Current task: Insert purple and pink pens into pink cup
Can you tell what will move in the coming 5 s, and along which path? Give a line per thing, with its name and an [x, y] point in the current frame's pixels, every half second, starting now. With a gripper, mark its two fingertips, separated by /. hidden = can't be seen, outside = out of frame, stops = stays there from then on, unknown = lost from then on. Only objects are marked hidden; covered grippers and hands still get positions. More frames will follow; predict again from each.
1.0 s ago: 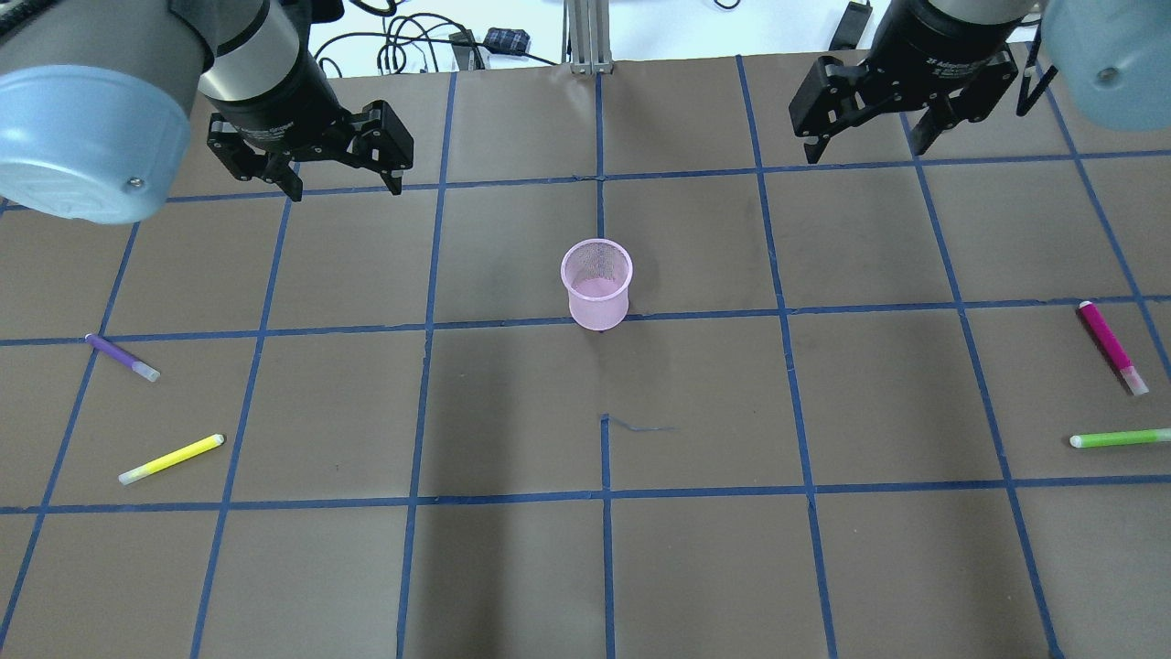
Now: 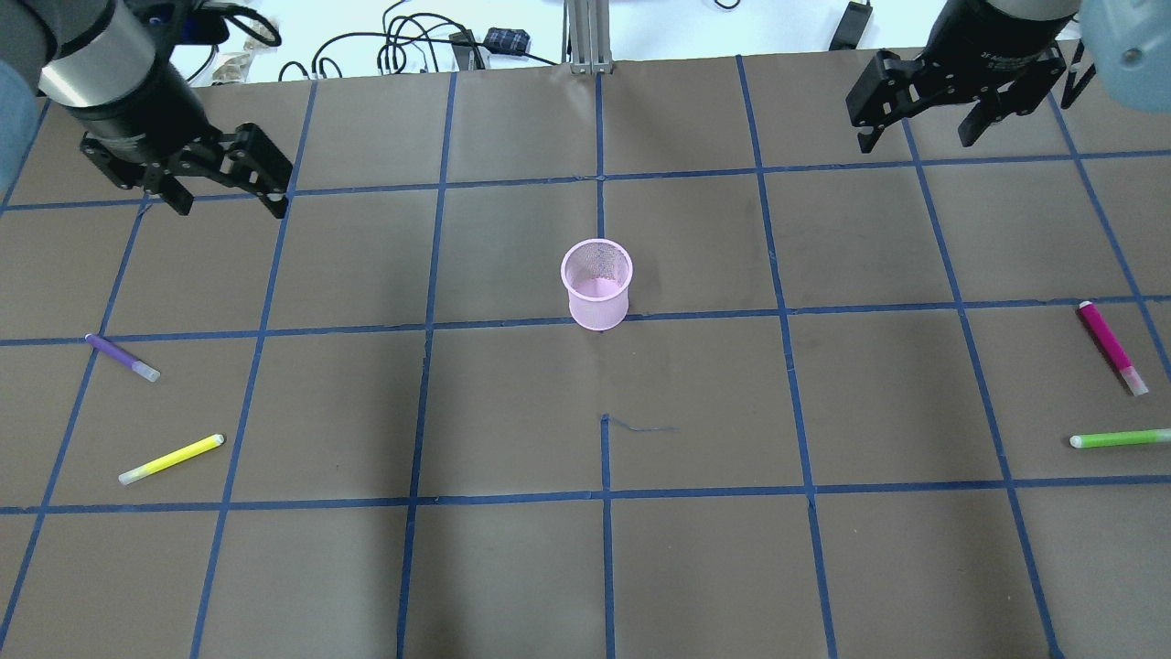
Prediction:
pink pen: [1112, 348] [1112, 348] [1112, 348] [1112, 348] [1112, 348] [1113, 347] [1106, 315] [1025, 230] [865, 222] [705, 214] [597, 210]
robot's left gripper: [193, 209]/[280, 212] [90, 216]/[146, 243] [39, 223]/[67, 267] [58, 236]/[71, 286] [89, 276]/[81, 333] [94, 314]/[66, 369] [117, 305]/[75, 353] [123, 302]/[84, 349] [121, 317]/[86, 361] [117, 329]/[95, 358] [106, 340]/[103, 345]
robot's right gripper: [867, 146]/[960, 141] [972, 174]/[1055, 166] [1055, 249]/[1125, 235] [1085, 306]/[1134, 281] [1080, 325]/[1117, 307] [1081, 326]/[1106, 316] [1090, 304]/[1100, 300] [994, 196]/[1004, 190] [769, 107]/[780, 101] [608, 148]/[621, 142] [581, 183]/[594, 178]

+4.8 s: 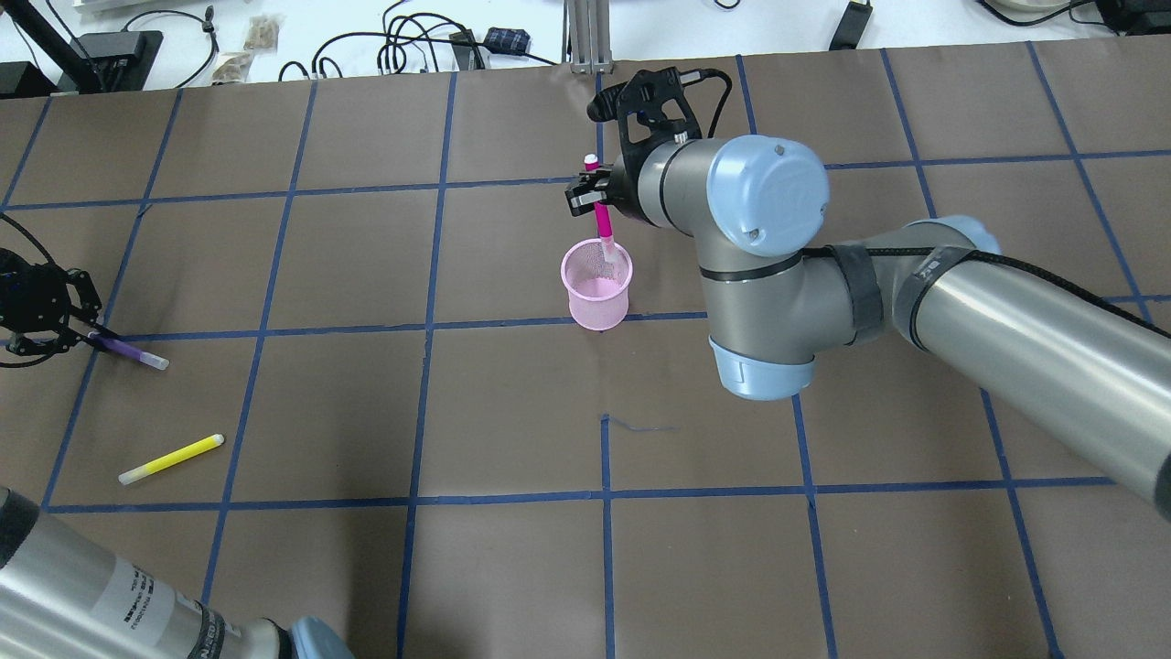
pink pen: [600, 209] [592, 212] [593, 237] [591, 270] [591, 271] [591, 271] [591, 271] hidden hidden hidden hidden
purple pen: [128, 350] [125, 340] [124, 295] [167, 242] [292, 231] [420, 221] [487, 216] hidden hidden hidden hidden
robot's left gripper: [110, 337]/[101, 350] [103, 332]/[100, 337] [93, 293]/[89, 298] [120, 241]/[118, 247] [214, 204]/[213, 211] [358, 196]/[359, 203] [473, 227]/[475, 234] [530, 241]/[530, 248] [546, 258]/[546, 265] [552, 236]/[551, 284] [507, 177]/[517, 254]
robot's right gripper: [585, 179]/[598, 174] [577, 182]/[590, 177] [580, 207]/[593, 203] [587, 193]/[639, 180] [707, 128]/[777, 111] [809, 168]/[890, 145] [841, 195]/[934, 184] [857, 160]/[951, 150] [893, 160]/[987, 151] [915, 163]/[1008, 152] [917, 163]/[1011, 151]

